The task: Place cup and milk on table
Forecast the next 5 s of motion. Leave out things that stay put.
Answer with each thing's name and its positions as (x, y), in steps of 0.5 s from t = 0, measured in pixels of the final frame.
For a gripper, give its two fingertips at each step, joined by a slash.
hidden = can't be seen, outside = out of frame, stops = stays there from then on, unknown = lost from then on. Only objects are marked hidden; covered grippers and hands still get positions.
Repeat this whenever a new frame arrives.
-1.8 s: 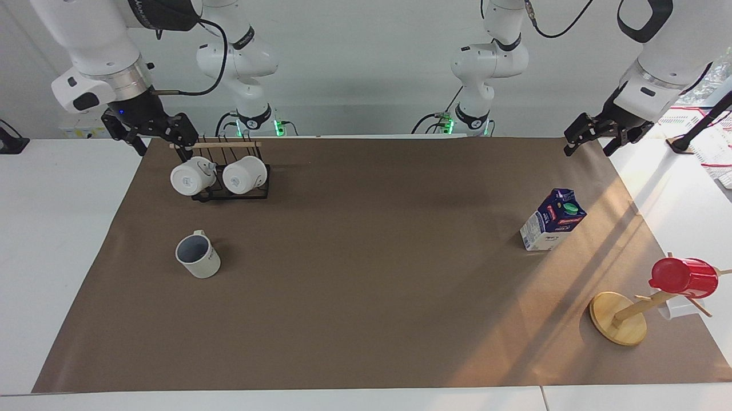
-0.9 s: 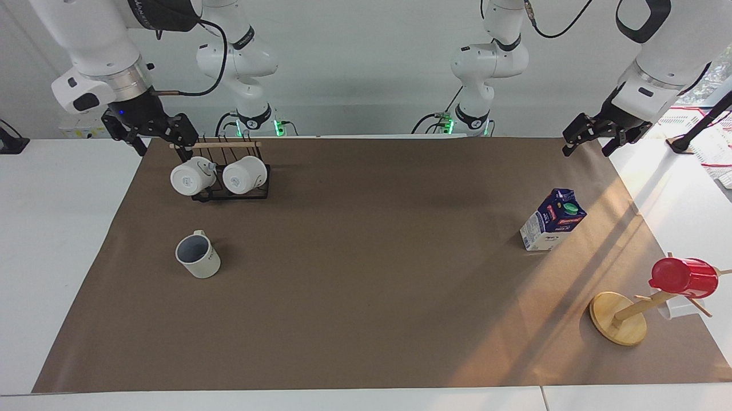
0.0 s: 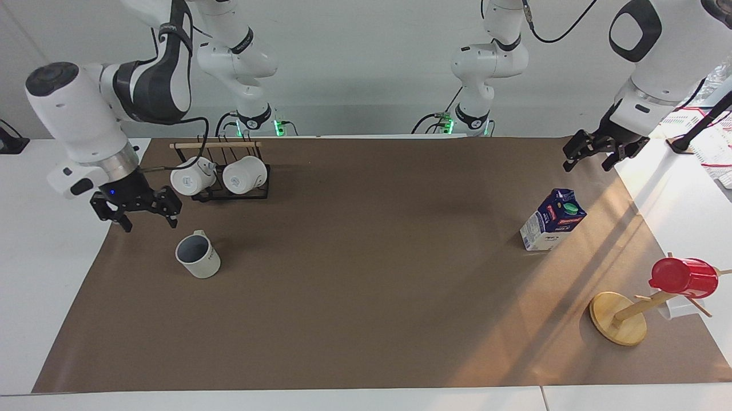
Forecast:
white mug with dark interior: (198, 255) (198, 255) (198, 255) (199, 254) (202, 250) (233, 241) (318, 237) (371, 235) stops
blue and white milk carton: (552, 220) (552, 220) (551, 222) (551, 221) (546, 218) (521, 217) (510, 215) stops
robot's left gripper: (570, 167)/(606, 166) (554, 195)/(588, 194) (545, 210)/(576, 209) (553, 215)/(566, 214) (559, 204)/(573, 203) (528, 202)/(543, 202) (510, 199)/(524, 198) stops
robot's right gripper: (130, 226)/(172, 223) (159, 255)/(197, 245) (158, 257)/(195, 247) (175, 263)/(196, 257) (184, 260)/(186, 260) (207, 248)/(209, 247) (300, 240)/(302, 240) (362, 238)/(363, 237) (359, 242)/(360, 241) (358, 242)/(360, 241) (350, 242)/(368, 239)

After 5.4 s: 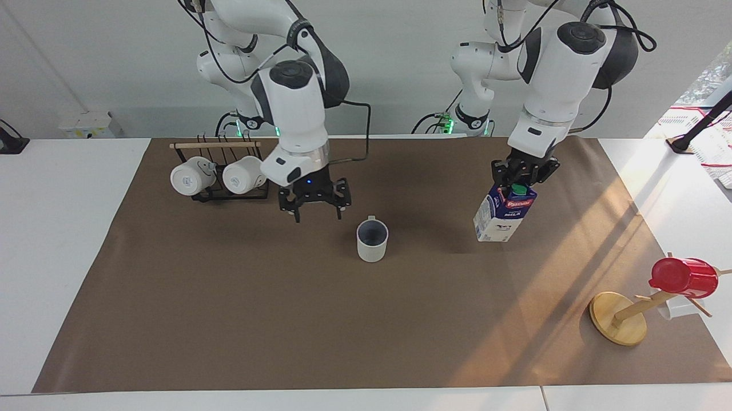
blue and white milk carton: (504, 211) (458, 213) (422, 225) (415, 228) stops
robot's left gripper: (506, 196)/(521, 195) (454, 198)/(469, 195) (416, 213)/(430, 211) (410, 218)/(424, 215) (409, 219)/(422, 216) (406, 219)/(425, 216) (404, 211)/(438, 206) (471, 188)/(508, 184) (524, 171)/(562, 168) (561, 150)/(599, 147) (576, 145)/(615, 142)
robot's right gripper: (297, 219)/(335, 217) (187, 191)/(229, 197) (137, 150)/(179, 156) (147, 150)/(189, 155) (158, 151)/(201, 155) (165, 151)/(208, 154) stops

